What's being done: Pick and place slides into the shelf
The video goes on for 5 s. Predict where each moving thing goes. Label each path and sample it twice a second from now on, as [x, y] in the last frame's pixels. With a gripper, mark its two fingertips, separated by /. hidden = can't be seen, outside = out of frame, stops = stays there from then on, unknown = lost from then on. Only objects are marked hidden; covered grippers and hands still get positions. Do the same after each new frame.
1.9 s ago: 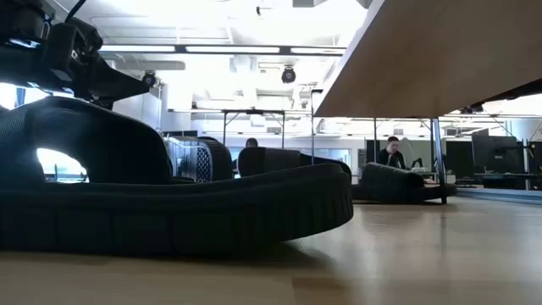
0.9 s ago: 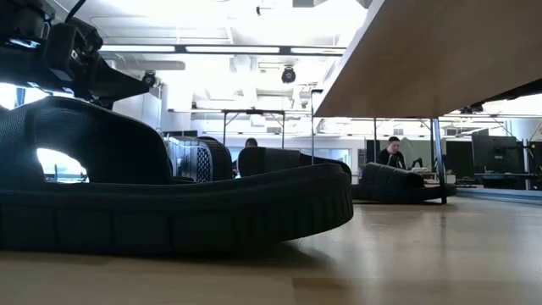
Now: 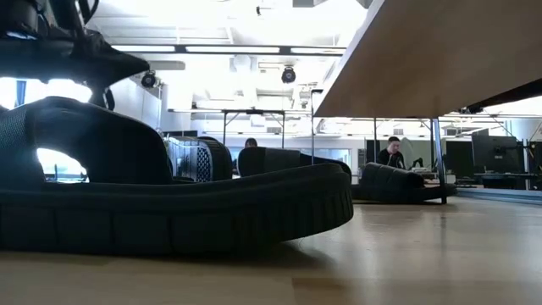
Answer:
left gripper: [149, 65]/[148, 69] [150, 58]/[149, 62] [150, 52]/[148, 55] [148, 42]/[147, 45] [149, 43]/[147, 46] [149, 47]/[148, 50] [150, 50]/[148, 54] [150, 56]/[148, 60] [150, 66]/[149, 69] [154, 54]/[153, 57] [160, 34]/[158, 37]
right gripper: outside outside outside outside outside outside outside [284, 108]/[292, 115] [298, 127]/[308, 133] [290, 108]/[301, 113] [283, 75]/[292, 80]

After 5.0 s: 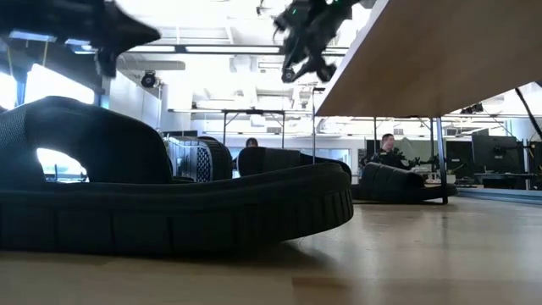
black slide sandal with ribbed strap: [292, 170] [292, 170] [292, 170] [292, 170] [292, 170] [292, 164] [288, 119] [280, 46] [280, 41] [279, 35] [279, 33]
left gripper: [160, 34]/[158, 37] [192, 77]/[189, 80] [224, 120]/[220, 122] [250, 158]/[245, 159] [253, 174]/[246, 172] [251, 167]/[248, 165] [248, 121]/[246, 119] [238, 45]/[235, 44] [236, 39]/[234, 37] [235, 33]/[233, 31] [235, 30]/[232, 28]
right gripper: [283, 75]/[292, 80] outside outside outside outside outside outside outside outside [329, 22]/[333, 19] [329, 25]/[333, 23]

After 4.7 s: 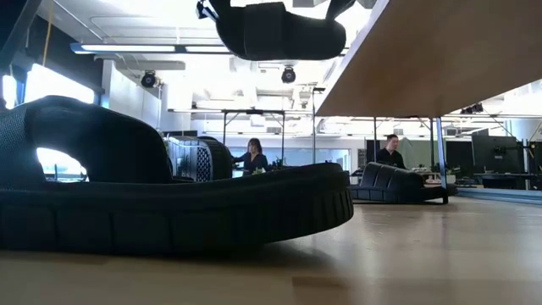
black slide sandal with ribbed strap: [279, 33] [279, 32] [282, 31] [303, 11] hidden hidden hidden [364, 1] [355, 1] [351, 1] [343, 1]
left gripper: [235, 30]/[232, 29] [235, 30]/[232, 28] [238, 27]/[231, 29] [230, 18]/[225, 25] [260, 2]/[260, 4] [291, 12]/[281, 1] [311, 7]/[296, 0] [319, 9]/[301, 0] [318, 18]/[301, 0] [320, 14]/[301, 0] [319, 11]/[304, 1]
right gripper: [329, 22]/[333, 19] [329, 27]/[333, 25] [330, 30]/[334, 30] [351, 10]/[354, 9] outside outside outside outside [357, 2]/[361, 12] [356, 2]/[359, 12] [353, 2]/[356, 13]

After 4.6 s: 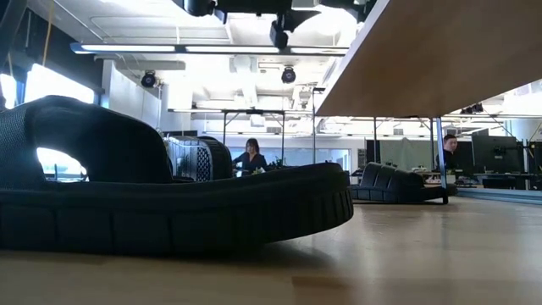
black slide sandal with ribbed strap: [351, 1] [341, 1] [332, 1] [319, 1] [300, 2] [285, 4] [277, 16] [257, 36] [233, 52] [203, 61] [240, 111]
left gripper: [320, 12]/[302, 0] [319, 11]/[305, 1] [318, 9]/[308, 1] [302, 9]/[297, 2] [266, 10]/[263, 2] [240, 11]/[239, 2] [225, 17]/[223, 12] [202, 25]/[199, 30] [179, 30]/[176, 41] [156, 30]/[153, 43] [179, 66]/[175, 78]
right gripper: [356, 2]/[359, 12] [352, 2]/[355, 13] [349, 3]/[351, 15] [346, 3]/[349, 16] outside outside outside outside [358, 11]/[356, 28] [358, 13]/[357, 29] [357, 1]/[362, 15]

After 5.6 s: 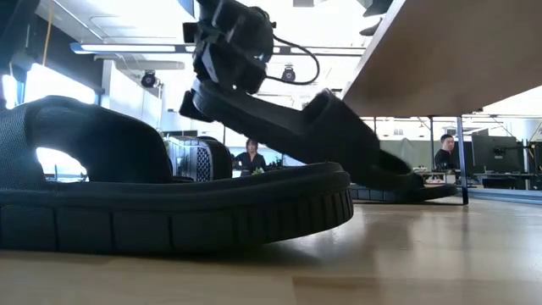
black slide sandal with ribbed strap: [315, 138] [357, 153] [377, 165] [387, 174] [389, 175] [387, 175] [386, 183] [385, 186] [385, 186] [388, 186] [402, 186]
left gripper: [235, 93]/[229, 106] [276, 114]/[269, 127] [291, 137]/[282, 151] [300, 158]/[285, 174] [311, 163]/[288, 180] [310, 161]/[290, 177] [306, 155]/[289, 175] [279, 157]/[269, 169] [252, 169]/[249, 170] [262, 184]/[258, 183] [280, 182]/[277, 182]

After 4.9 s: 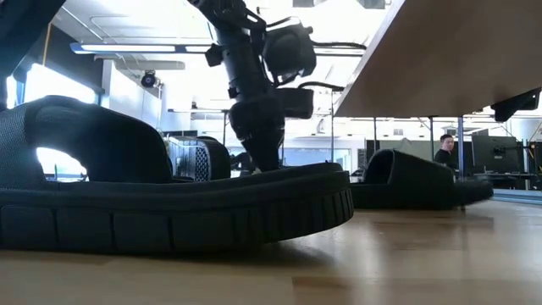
black slide sandal with ribbed strap: [396, 186] [424, 186] stops
left gripper: [274, 184]/[271, 183] [303, 176]/[299, 176] [293, 174]/[290, 174] [285, 126]/[264, 113] [300, 68]/[278, 49] [302, 88]/[287, 79] [300, 128]/[292, 132] [303, 143]/[298, 155] [308, 141]/[302, 156] stops
right gripper: outside outside outside outside outside outside outside outside outside [406, 142]/[426, 149] [419, 150]/[440, 156]

